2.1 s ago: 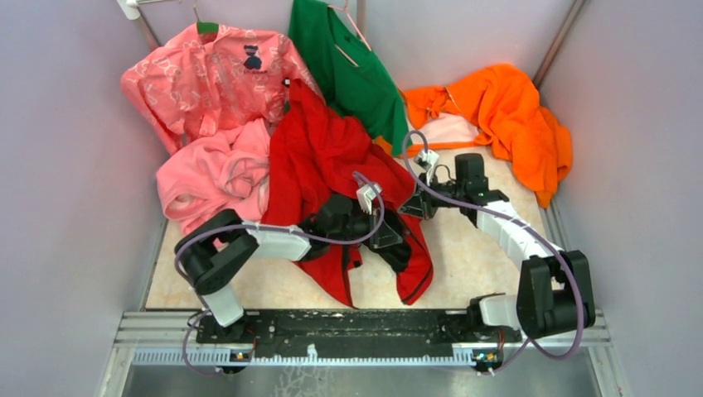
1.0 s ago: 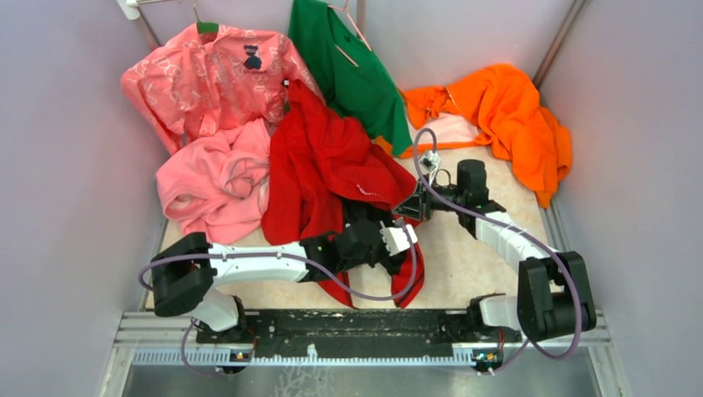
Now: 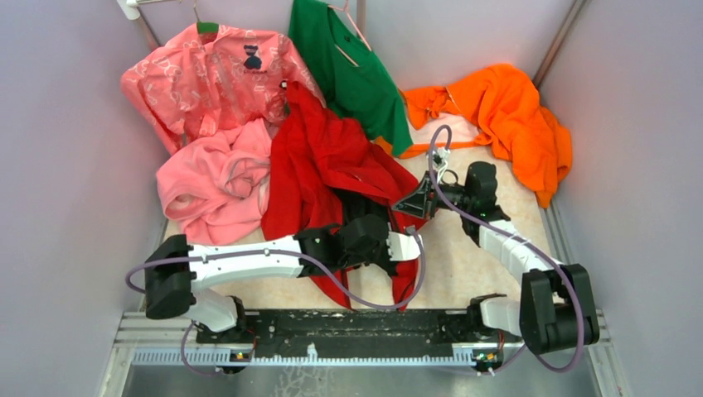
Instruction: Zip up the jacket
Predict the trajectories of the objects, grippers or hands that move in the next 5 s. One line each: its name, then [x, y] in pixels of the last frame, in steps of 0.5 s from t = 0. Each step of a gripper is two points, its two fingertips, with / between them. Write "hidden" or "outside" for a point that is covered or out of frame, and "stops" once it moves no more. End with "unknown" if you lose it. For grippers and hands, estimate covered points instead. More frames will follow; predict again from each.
robot's left gripper: [389, 241]/[389, 241] [390, 237]/[390, 237] [394, 253]/[394, 253] [398, 271]/[398, 276] [361, 229]/[371, 248] [378, 230]/[385, 236] [390, 223]/[397, 225] [397, 224]/[402, 224] [402, 224]/[402, 224] [394, 227]/[394, 227] [392, 221]/[392, 221]
robot's right gripper: [392, 205]/[392, 205] [392, 205]/[392, 205] [391, 210]/[391, 210] [391, 207]/[391, 207] [392, 209]/[392, 209] [391, 210]/[391, 210] [391, 210]/[391, 210] [390, 210]/[390, 210] [390, 211]/[390, 210] [397, 225]/[397, 206] [401, 254]/[398, 237]

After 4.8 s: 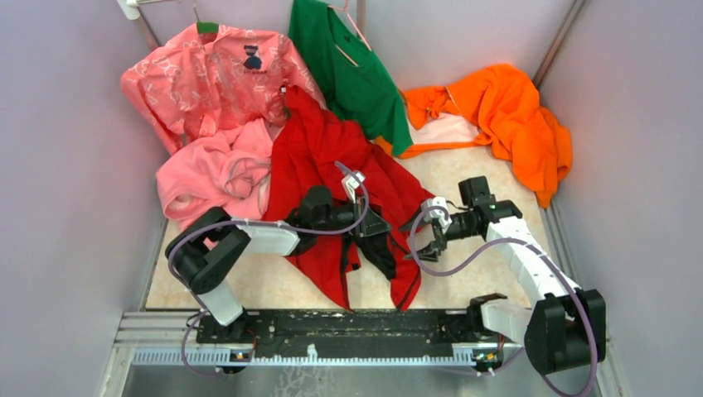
robot's left gripper: [391, 226]/[391, 226] [393, 208]/[393, 208] [392, 193]/[392, 193] [392, 192]/[392, 192] [392, 192]/[392, 192] [394, 190]/[394, 190] [395, 191]/[395, 191] [391, 190]/[391, 190] [389, 192]/[389, 192] [380, 188]/[380, 188] [370, 179]/[370, 179]
robot's right gripper: [402, 255]/[398, 231] [399, 256]/[398, 247] [397, 242]/[398, 235] [395, 223]/[399, 220] [397, 218]/[401, 216] [396, 219]/[401, 217] [398, 213]/[398, 213] [398, 213]/[398, 213] [398, 218]/[398, 218] stops

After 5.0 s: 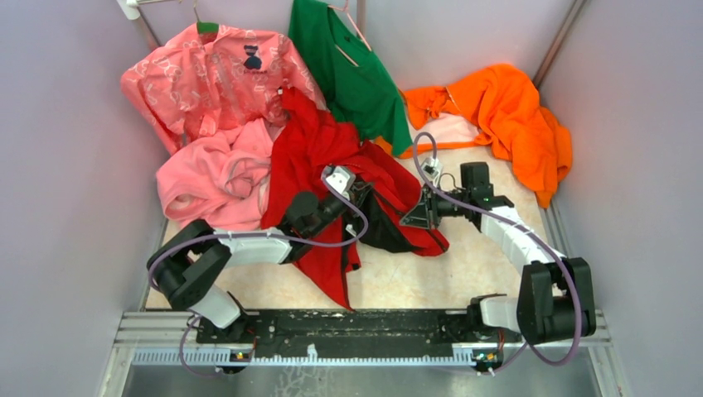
robot's left gripper: [371, 179]/[371, 179] [351, 164]/[351, 164] [336, 157]/[336, 157] [328, 156]/[328, 156] [323, 156]/[323, 156] [324, 157]/[324, 157] [329, 157]/[329, 157] [331, 152]/[331, 152] [337, 153]/[337, 153] [343, 157]/[343, 157] [345, 158]/[345, 158]
robot's right gripper: [400, 222]/[400, 222] [402, 222]/[402, 222] [404, 222]/[404, 222] [407, 222]/[407, 222] [413, 219]/[413, 219] [414, 220]/[414, 220] [421, 223]/[422, 222] [424, 221]/[427, 216] [423, 252]/[422, 239] [420, 244]/[421, 227] [419, 232]/[421, 223]

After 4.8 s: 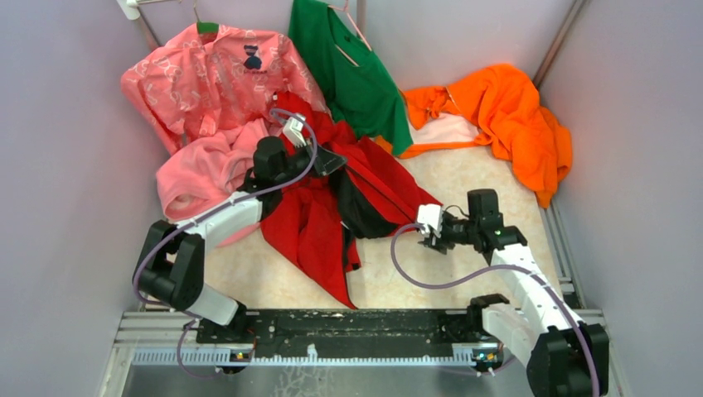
robot's left gripper: [345, 158]/[345, 158] [344, 158]/[344, 158] [344, 159]/[344, 159] [345, 158]/[345, 158] [346, 158]/[346, 158] [351, 157]/[351, 157] [361, 161]/[361, 161] [367, 168]/[367, 168] [371, 171]/[371, 171] [354, 173]/[364, 173] [367, 211]/[377, 212]
robot's right gripper: [418, 240]/[420, 225] [421, 230]/[422, 224] [425, 226]/[426, 224] [426, 223]/[426, 222] [426, 224]/[426, 224] [429, 224]/[429, 224] [427, 232]/[427, 232] [431, 242]/[431, 242] [428, 249]/[428, 249] [428, 257]/[428, 257] [424, 259]/[424, 259]

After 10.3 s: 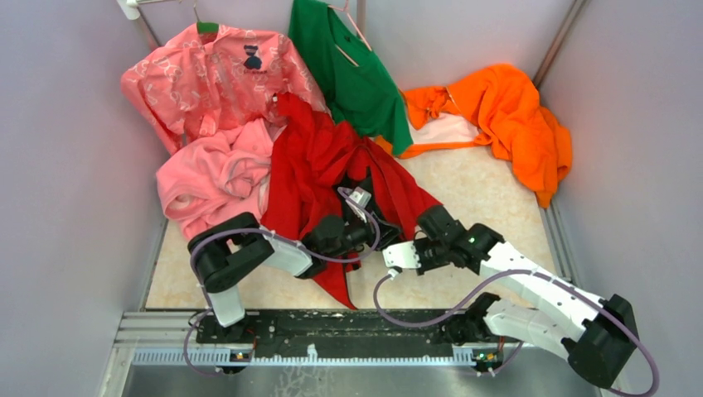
robot's left gripper: [401, 226]/[401, 226] [389, 224]/[399, 230] [391, 236]/[406, 239] [403, 240]/[417, 240] [413, 243]/[420, 243] [421, 245]/[421, 245] [418, 237]/[418, 237] [413, 231]/[413, 231] [413, 224]/[413, 224] [410, 223]/[410, 223] [402, 216]/[402, 216]
robot's right gripper: [424, 253]/[424, 253] [426, 254]/[426, 254] [424, 254]/[424, 254] [423, 253]/[423, 253] [423, 253]/[423, 253] [424, 254]/[424, 254] [422, 252]/[422, 252] [414, 251]/[414, 251] [415, 242]/[415, 242] [417, 256]/[416, 240] [407, 269]/[404, 248]

